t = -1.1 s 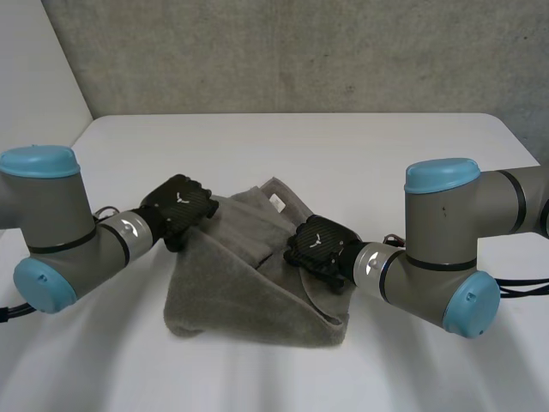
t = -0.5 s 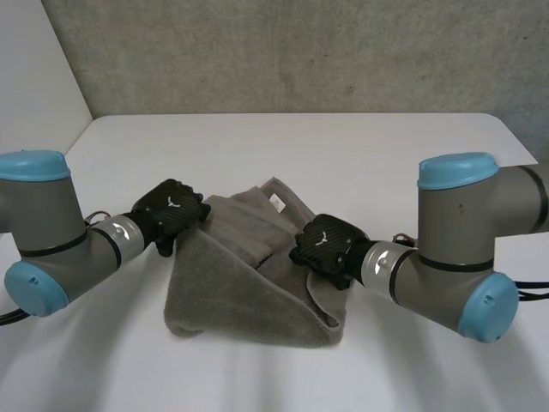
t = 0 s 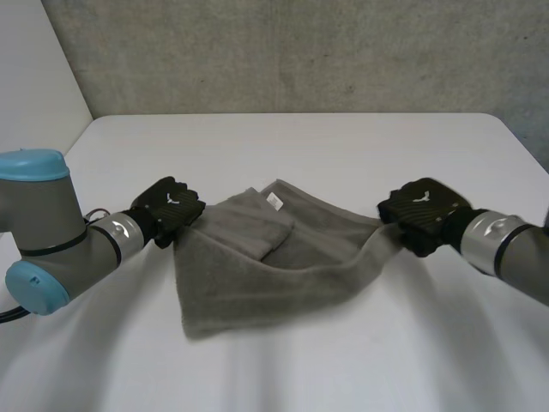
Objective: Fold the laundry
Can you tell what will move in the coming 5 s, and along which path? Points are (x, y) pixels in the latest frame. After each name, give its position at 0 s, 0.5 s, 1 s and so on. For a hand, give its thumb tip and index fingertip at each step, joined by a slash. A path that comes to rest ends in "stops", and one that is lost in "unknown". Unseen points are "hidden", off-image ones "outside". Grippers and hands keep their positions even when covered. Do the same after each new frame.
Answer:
gray towel: (269, 258) (268, 93) (247, 164) (260, 217) (272, 179) (267, 107) (267, 190) (283, 232) (288, 238) stops
left five-fingered robot hand: (174, 239)/(203, 207) (89, 59)/(95, 36) (99, 191)/(111, 161) (72, 229)/(87, 194) (63, 176)/(78, 141) (96, 137)/(108, 106) (106, 248)/(119, 216) (113, 261)/(129, 229) (140, 219)/(158, 182) (158, 221)/(176, 158) (151, 215)/(158, 129)
right five-fingered robot hand: (403, 242)/(382, 215) outside (430, 166)/(417, 141) (475, 186)/(461, 160) (495, 138)/(480, 108) (444, 129)/(425, 98) (454, 222)/(435, 196) (480, 237)/(460, 212) (462, 208)/(442, 176) (450, 219)/(428, 158) (453, 239)/(430, 176)

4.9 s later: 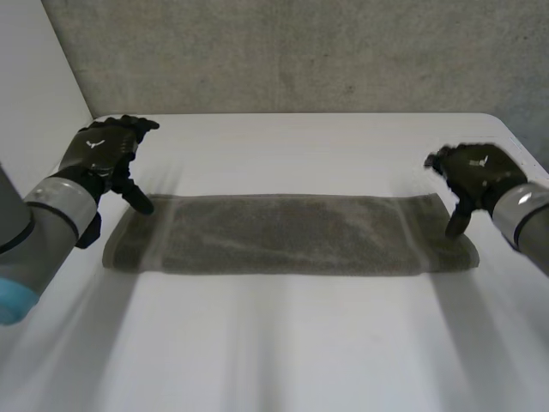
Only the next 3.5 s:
gray towel: (289, 234) (286, 233) (332, 238) (320, 241) (305, 245) (291, 246) (278, 250) (281, 251)
left five-fingered robot hand: (150, 211)/(158, 126) (154, 231)/(157, 142) (155, 234)/(158, 144) (155, 234)/(159, 144) (160, 232)/(164, 141) (170, 196)/(168, 99) (209, 205)/(205, 114) (253, 282)/(261, 209)
right five-fingered robot hand: (450, 235)/(426, 163) (462, 257)/(445, 227) (447, 211)/(422, 185) (340, 197)/(304, 159) (361, 237)/(331, 181) (339, 231)/(310, 187) (285, 256)/(253, 200) (311, 279)/(287, 212)

